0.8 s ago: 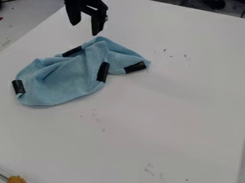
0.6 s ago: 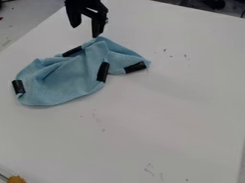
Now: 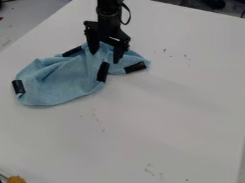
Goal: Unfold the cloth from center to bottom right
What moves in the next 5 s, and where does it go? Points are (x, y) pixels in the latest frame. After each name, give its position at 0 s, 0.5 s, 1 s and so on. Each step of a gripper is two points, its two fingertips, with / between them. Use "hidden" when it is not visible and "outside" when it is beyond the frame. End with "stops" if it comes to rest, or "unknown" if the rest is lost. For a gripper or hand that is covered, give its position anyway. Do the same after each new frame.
blue cloth with black tape: (73, 73) (73, 73) (73, 73) (73, 73) (73, 73) (73, 73) (72, 74) (76, 72) (82, 81) (81, 90) (81, 96)
black robot gripper: (93, 53)/(116, 63) (98, 65)/(121, 73) (96, 68)/(117, 74) (98, 74)/(109, 77) (97, 76)/(113, 79) (97, 77)/(109, 79) (95, 77)/(101, 78) (104, 64)/(109, 65) (109, 81)/(115, 82) (104, 99)/(110, 100) (100, 110)/(107, 111)

